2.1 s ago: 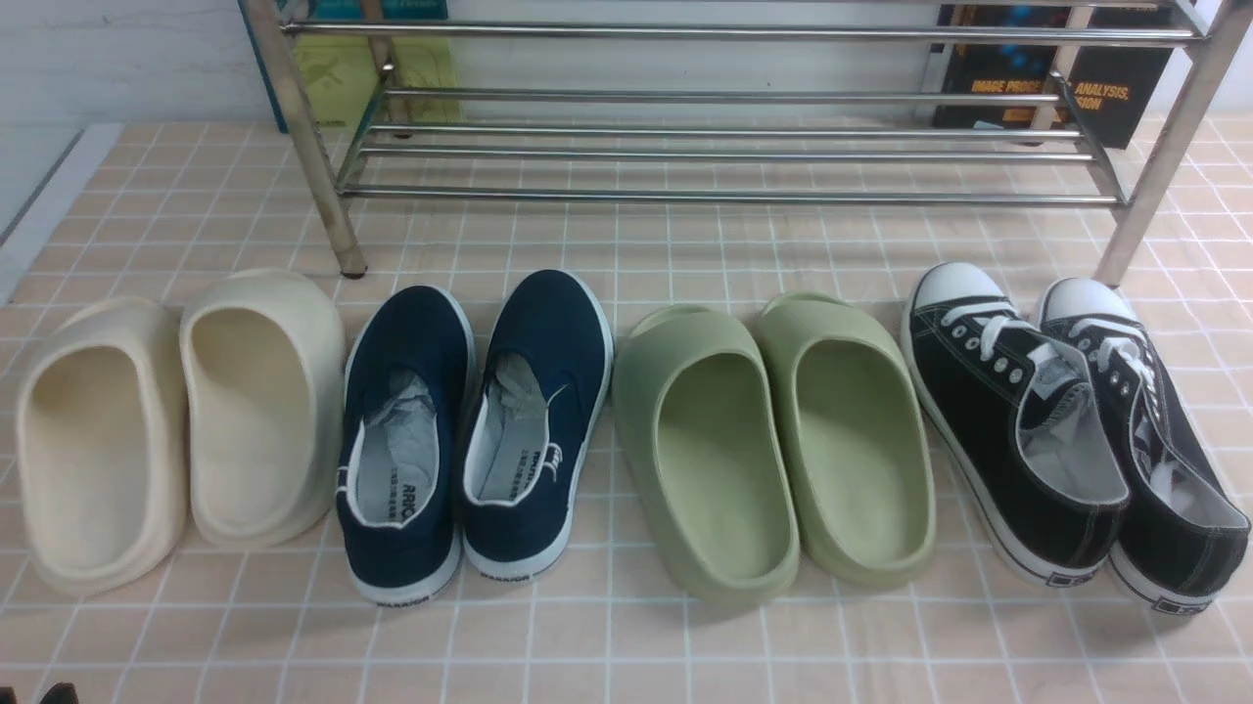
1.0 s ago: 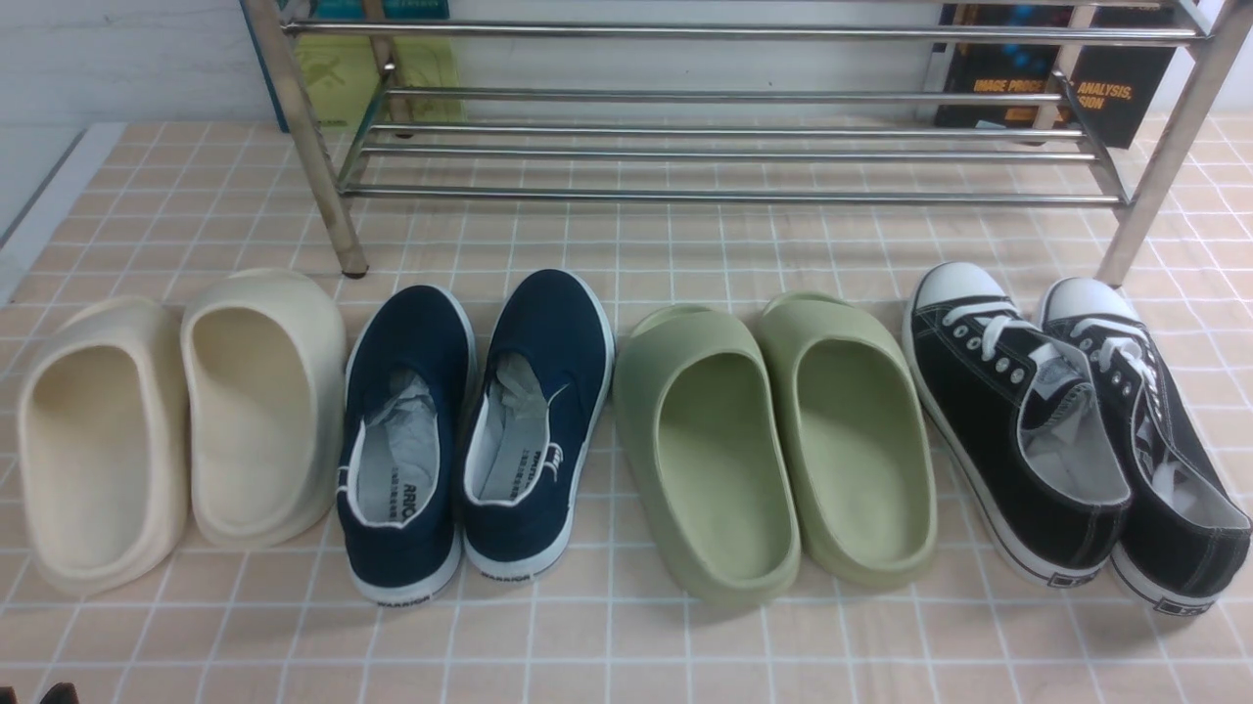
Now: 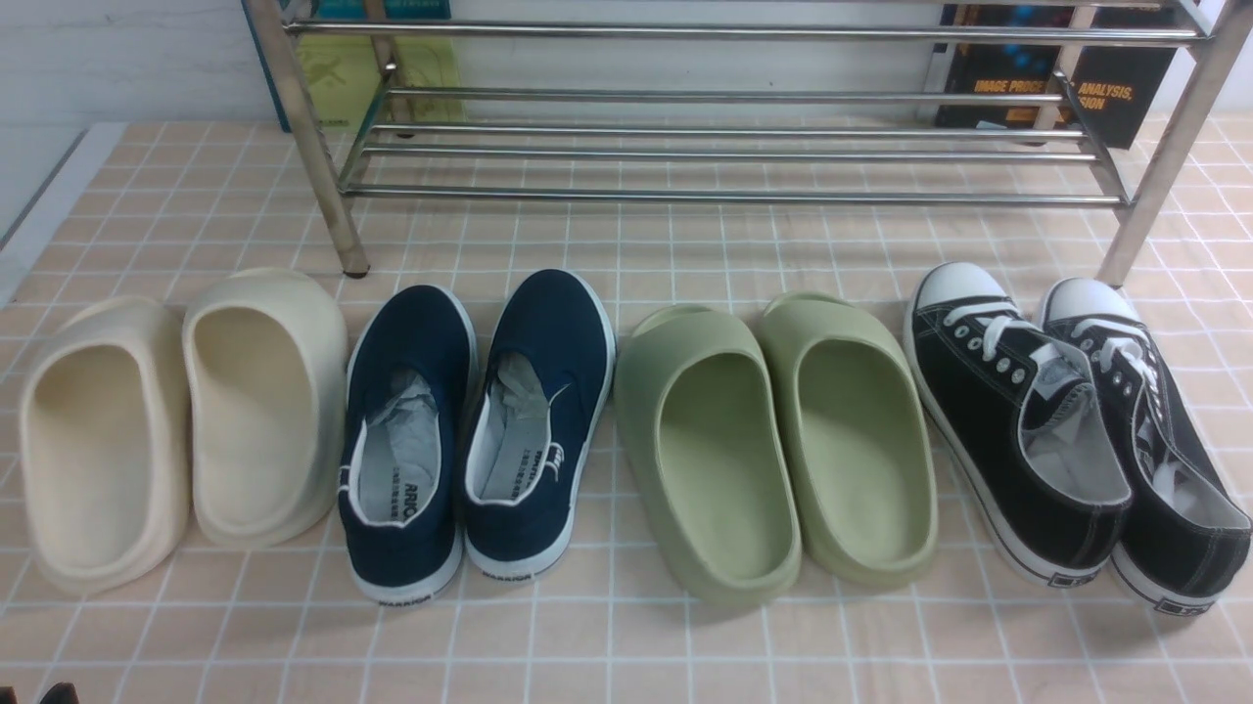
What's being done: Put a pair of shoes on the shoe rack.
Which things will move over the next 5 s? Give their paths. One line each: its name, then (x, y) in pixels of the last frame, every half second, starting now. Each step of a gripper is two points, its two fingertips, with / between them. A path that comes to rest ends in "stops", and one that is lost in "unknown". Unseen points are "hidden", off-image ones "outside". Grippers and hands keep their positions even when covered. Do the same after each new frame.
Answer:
navy canvas shoe: (405, 444) (405, 444) (405, 444) (405, 444) (405, 444) (405, 444) (405, 444) (405, 444) (405, 444) (387, 420) (418, 298)
robot's left gripper: (27, 676)/(84, 675) (29, 673)/(86, 671) (54, 593)/(46, 564) outside outside (70, 431)/(76, 432) (339, 469)/(352, 469) (363, 451)/(412, 452) (383, 472)/(417, 473) (385, 425)/(393, 425) (387, 279)/(395, 279)

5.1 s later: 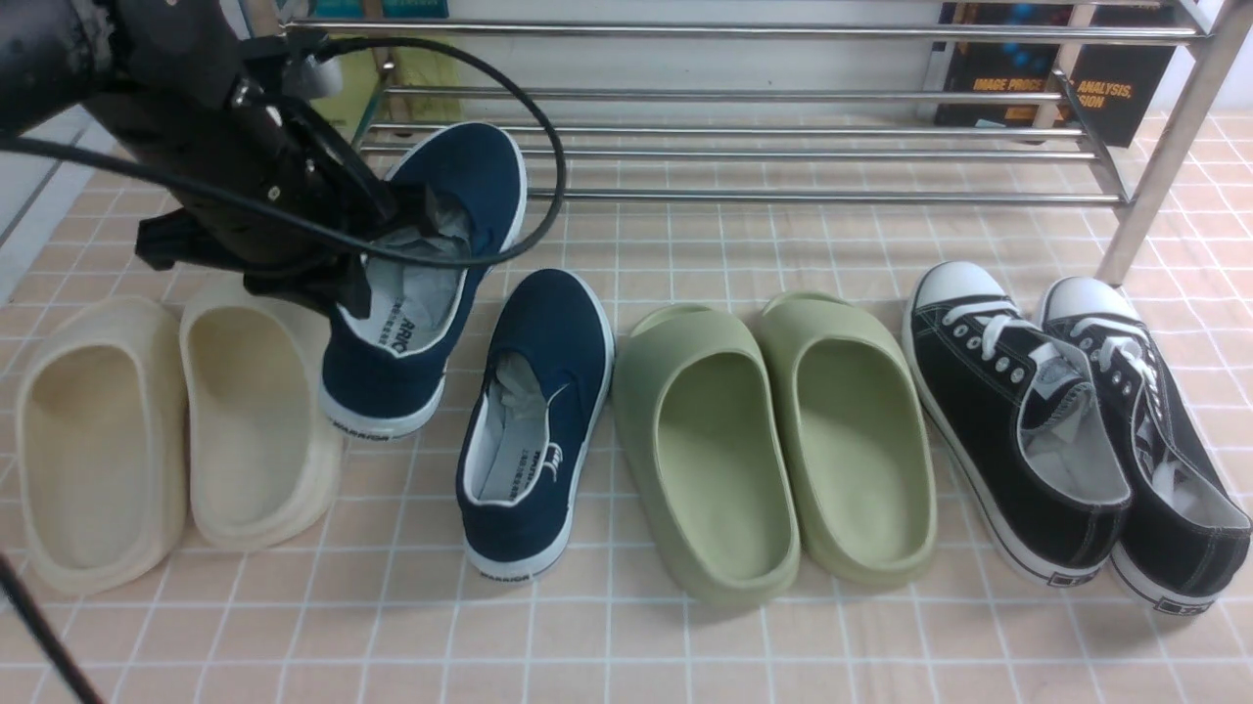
navy canvas shoe: (423, 280) (429, 237) (436, 194) (442, 151) (441, 151) (441, 151) (440, 150) (429, 127) (425, 132) stops
robot's left gripper: (395, 275)/(403, 274) (430, 176)/(436, 175) (448, 146)/(454, 144) (432, 126)/(456, 121) (329, 43)/(350, 43) (501, 265)/(501, 265) (491, 223)/(491, 223) (443, 170)/(443, 170) (451, 196)/(452, 196) (316, 49)/(319, 50) (368, 278)/(372, 279)

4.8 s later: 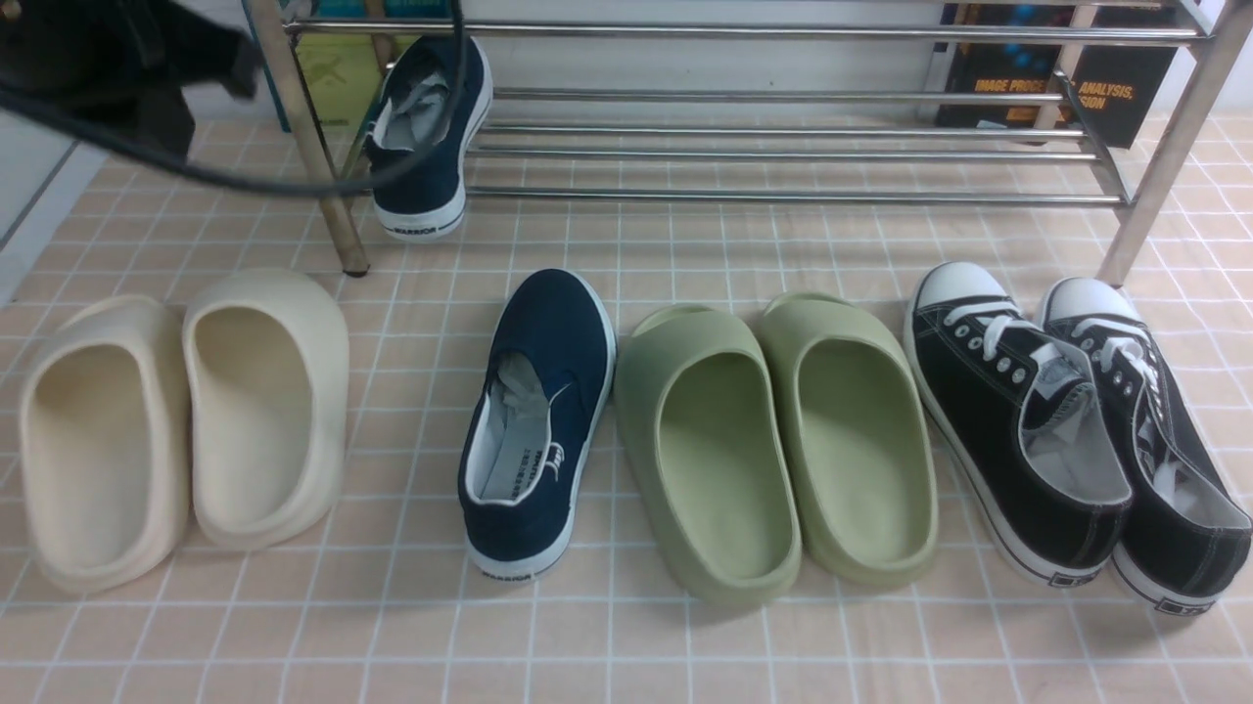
navy canvas shoe: (535, 424) (535, 424) (535, 424) (541, 362) (527, 237) (524, 163) (524, 133) (523, 141) (523, 141) (529, 135) (532, 132)
robot's left gripper: (240, 104)/(245, 105) (421, 396)/(433, 398) (475, 452)/(553, 459) (517, 407)/(521, 407) (502, 231)/(506, 230) (542, 149)/(547, 148) (513, 127)/(532, 123) (436, 63)/(475, 62) (508, 225)/(508, 225) (529, 195)/(530, 195) (407, 8)/(409, 9)

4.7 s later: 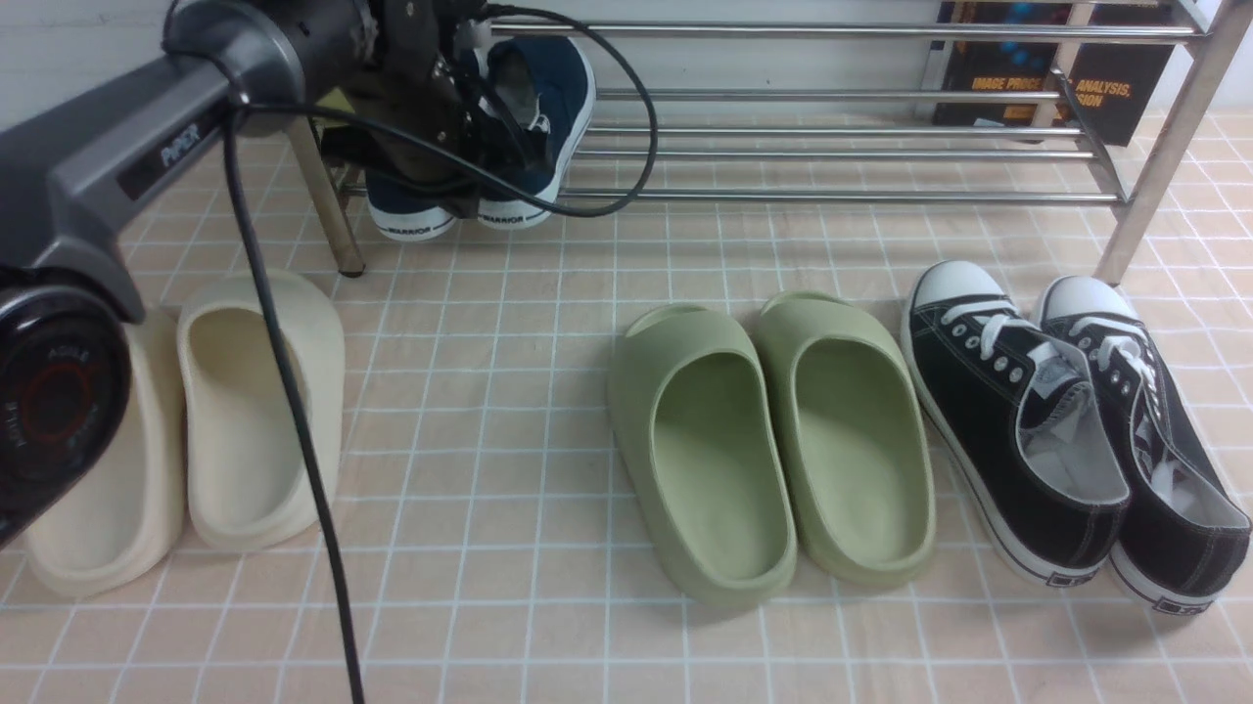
robot's left gripper: (517, 181)/(518, 181) outside outside outside outside outside outside/(3, 630) (42, 672)/(47, 671) stops

